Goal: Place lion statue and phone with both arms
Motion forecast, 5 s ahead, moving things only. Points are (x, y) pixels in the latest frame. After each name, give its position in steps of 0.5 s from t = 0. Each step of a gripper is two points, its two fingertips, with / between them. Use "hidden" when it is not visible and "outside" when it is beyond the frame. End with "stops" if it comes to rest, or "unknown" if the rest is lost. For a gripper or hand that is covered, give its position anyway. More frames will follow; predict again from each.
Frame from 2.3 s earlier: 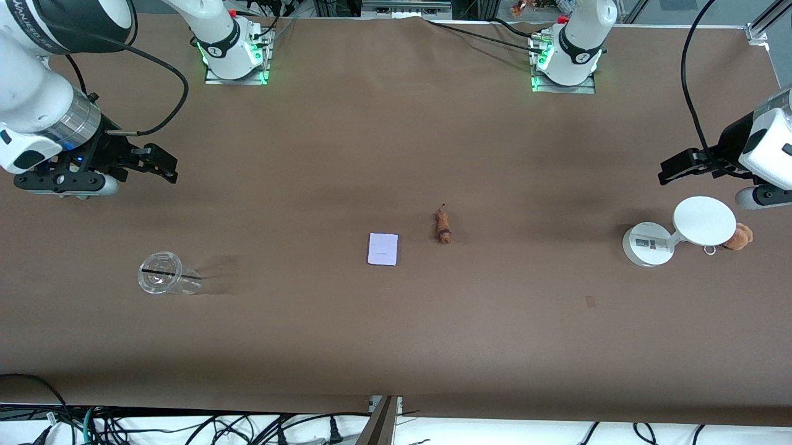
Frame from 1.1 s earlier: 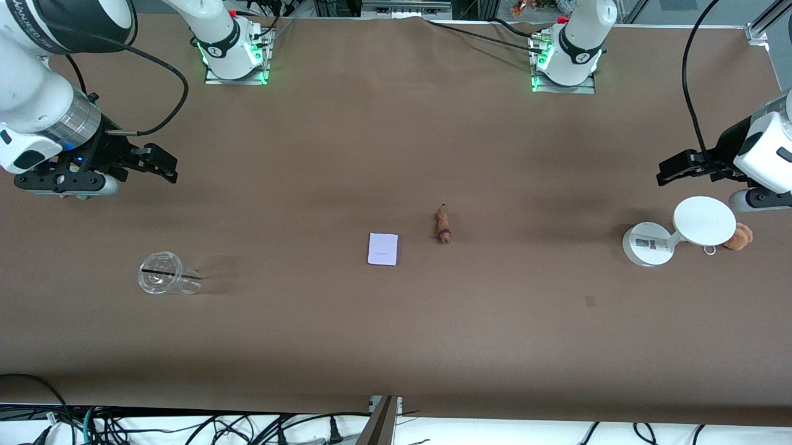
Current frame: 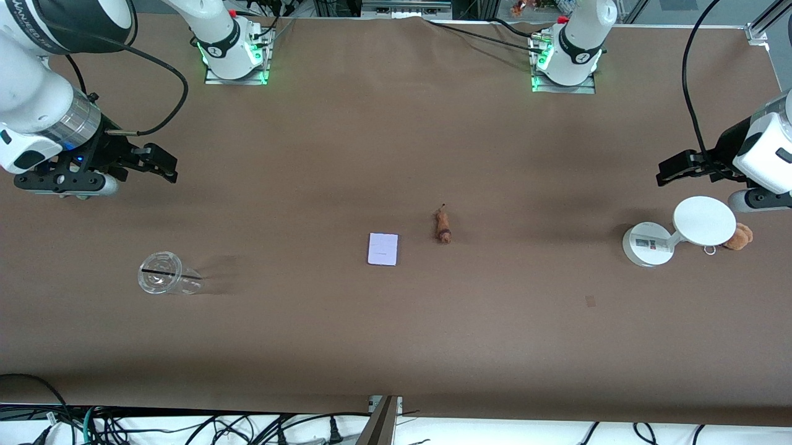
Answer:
robot's left gripper: (660, 180)/(708, 177) (659, 181)/(707, 177) (646, 186)/(693, 184) (629, 195)/(674, 193) (555, 221)/(597, 217) (469, 230)/(507, 226) (435, 228)/(469, 224) (427, 232)/(460, 228) (426, 232)/(451, 228) (429, 229)/(441, 228) (495, 250)/(509, 249)

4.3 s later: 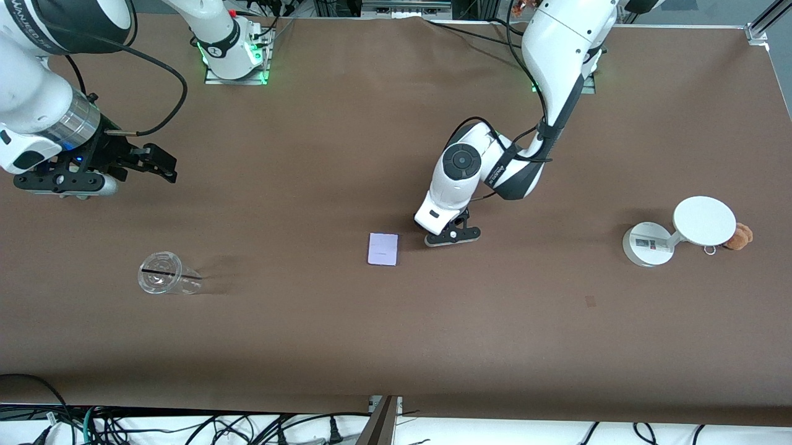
robot's left gripper: (429, 229)/(441, 227) (462, 238)/(474, 238) (570, 265)/(583, 264) (591, 255)/(604, 253) (600, 248)/(612, 247) (599, 247)/(611, 247) (603, 248)/(615, 248) (596, 249)/(627, 248) (587, 245)/(621, 243) (625, 240)/(666, 236) (664, 230)/(711, 225)
robot's right gripper: (127, 177)/(173, 179) (127, 177)/(173, 179) (126, 177)/(172, 179) (139, 177)/(186, 177) (213, 198)/(255, 193) (312, 226)/(347, 232) (358, 240)/(388, 249) (368, 244)/(399, 252) (365, 248)/(397, 255) stops

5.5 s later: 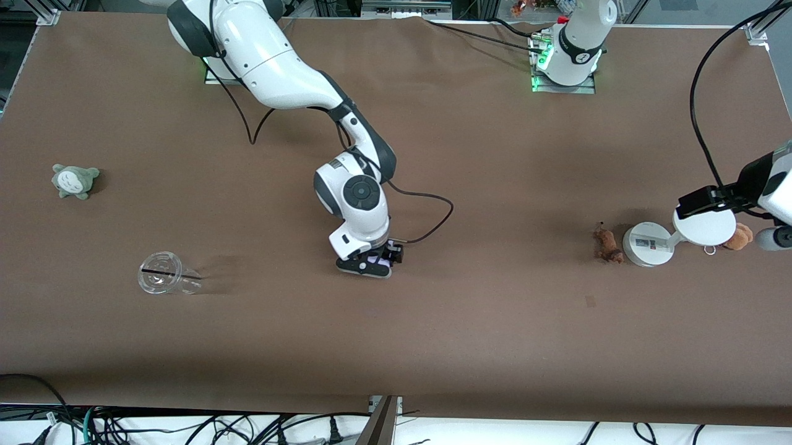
lavender folded phone: (376, 253) (340, 266) (275, 274) (250, 276) stops
robot's left gripper: (679, 213)/(729, 207) (670, 177)/(722, 173) (666, 170)/(714, 166) (661, 169)/(709, 165) stops
robot's right gripper: (361, 256)/(389, 261) (323, 268)/(352, 270) (258, 279)/(286, 278) (235, 280)/(264, 280) (232, 279)/(266, 278) (198, 235)/(238, 233) (154, 208)/(201, 207) (136, 201)/(185, 201) (128, 171)/(172, 172) stops

